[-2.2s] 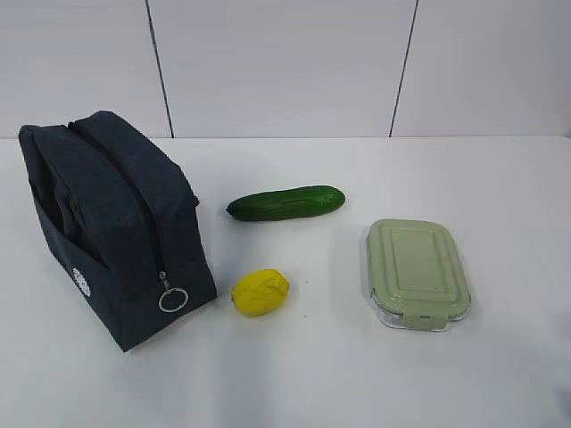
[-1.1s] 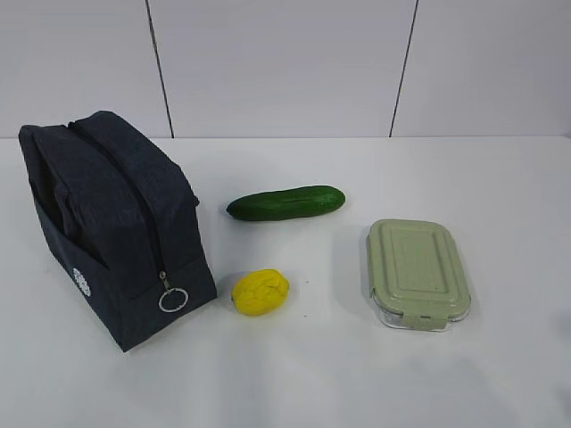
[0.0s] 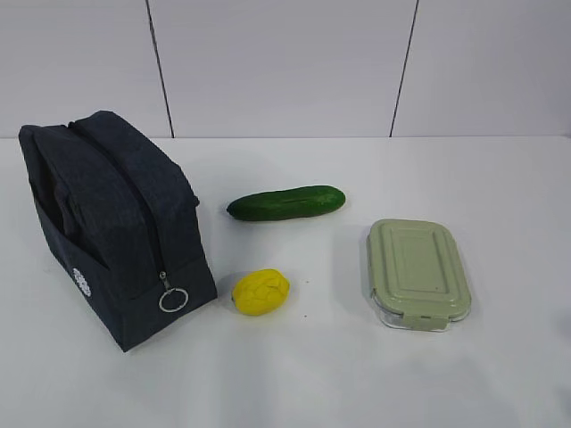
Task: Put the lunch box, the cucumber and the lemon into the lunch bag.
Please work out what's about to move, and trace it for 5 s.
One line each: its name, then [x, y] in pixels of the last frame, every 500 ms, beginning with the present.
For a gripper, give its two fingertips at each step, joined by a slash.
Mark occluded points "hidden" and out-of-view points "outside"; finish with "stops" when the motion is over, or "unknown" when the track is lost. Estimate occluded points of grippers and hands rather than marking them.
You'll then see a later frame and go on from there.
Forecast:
robot's right gripper: outside outside outside outside [538, 172]/[560, 190] [505, 215]/[522, 231] [500, 261]/[512, 275] [513, 249]/[523, 267] [510, 250]/[521, 270] [502, 249]/[512, 272] [505, 236]/[516, 259]

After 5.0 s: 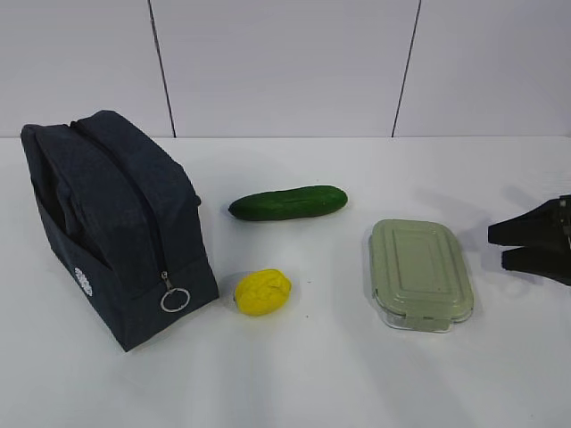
robot's right gripper: [505, 237]/[516, 259] [485, 232]/[498, 255] [479, 246]/[493, 272] [464, 247]/[478, 270] [464, 250]/[477, 275] [459, 255]/[473, 283] [445, 258]/[459, 286] [445, 258]/[459, 286] [446, 259]/[458, 284] stops

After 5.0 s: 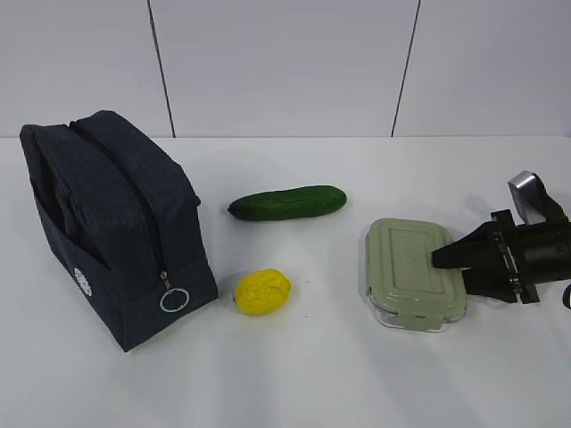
green-lidded glass lunch box: [415, 274] [414, 273] [413, 272] [413, 272] [413, 272] [413, 271] [413, 271] [414, 271] [418, 270] [423, 259] [426, 253]
robot's right gripper: [447, 262]/[457, 282] [447, 262]/[457, 283] [447, 262]/[457, 283] [447, 262]/[457, 283] [447, 262]/[457, 283] [447, 262]/[457, 283] [447, 262]/[457, 283] [447, 262]/[457, 283] [449, 262]/[459, 283] [457, 248]/[468, 268] [459, 244]/[471, 264]

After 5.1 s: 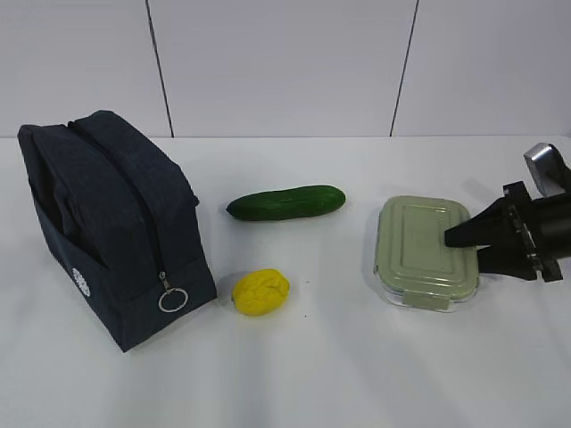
green-lidded glass lunch box: [426, 252] [427, 250] [405, 255] [407, 244] [408, 237] [409, 237] [409, 239] [399, 237] [381, 233] [335, 181] [282, 111]
navy zippered lunch bag: [119, 227] [119, 227] [119, 227] [119, 227] [119, 227] [122, 228] [128, 230] [138, 235] [150, 243] stops
robot's left gripper: outside outside [9, 154]/[20, 131] [54, 168]/[70, 135] [71, 191]/[88, 160] [102, 195]/[122, 166] [105, 181]/[106, 180] [124, 193]/[124, 193] [120, 196]/[120, 195] stops
robot's right gripper: [460, 242]/[472, 262] [461, 239]/[473, 260] [439, 243]/[452, 263] [439, 231]/[452, 251] [442, 223]/[455, 243] [443, 226]/[456, 246] [443, 227]/[456, 247] [450, 212]/[463, 233] [413, 216]/[428, 236] [367, 155]/[383, 177] [320, 90]/[338, 116]

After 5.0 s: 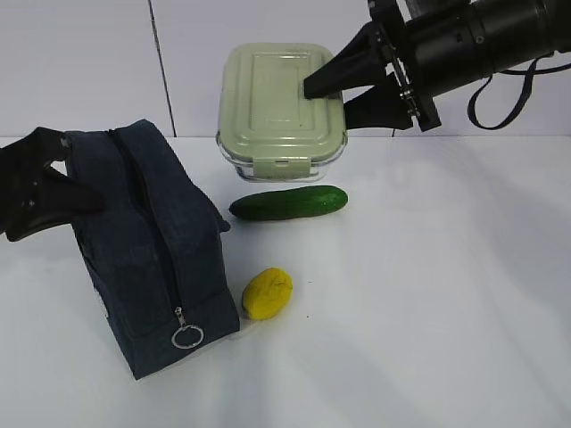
green-lidded glass lunch box: [282, 111] [213, 119] [164, 134] [163, 150] [184, 167] [197, 188] [189, 202] [180, 208] [169, 217] [145, 239] [134, 239]
navy zippered lunch bag: [150, 246] [150, 246] [150, 248] [148, 251] [143, 254] [144, 256] [143, 257] [143, 257] [142, 258] [133, 264] [121, 264]
robot's right gripper: [320, 90]/[338, 116] [253, 75]/[273, 104] [209, 110]/[232, 136] [201, 121]/[224, 146] [223, 140]/[247, 156] [231, 162]/[258, 170] [221, 184]/[249, 187] [213, 188]/[242, 187] [185, 185]/[215, 182] [157, 210]/[188, 202] [146, 204]/[178, 197]

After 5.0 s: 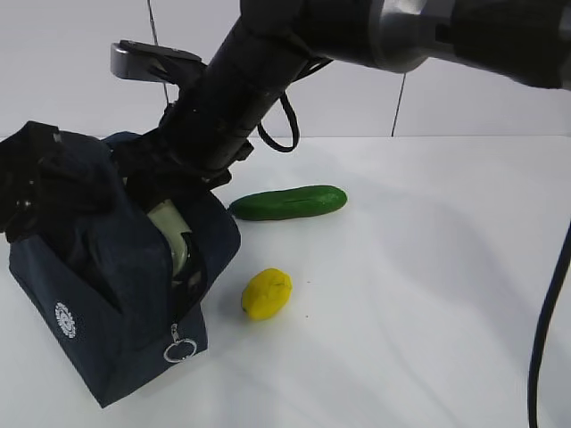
navy zippered lunch bag: [121, 264] [117, 270] [146, 267] [140, 270] stops
robot's left gripper: [128, 199]/[128, 199] [129, 200]/[129, 200] [126, 203]/[126, 203] [101, 206]/[101, 205] [99, 207]/[99, 207] [98, 209]/[98, 209] [98, 209]/[98, 209] [98, 210]/[98, 210] stops
robot's right gripper: [146, 204]/[178, 197] [137, 210]/[171, 202] [132, 212]/[166, 204] [143, 148]/[174, 134] [264, 118]/[281, 89] [301, 110]/[311, 80] [338, 127]/[340, 101] [330, 177]/[325, 149] [311, 163]/[309, 129] [298, 173]/[296, 140] [296, 187]/[293, 155]

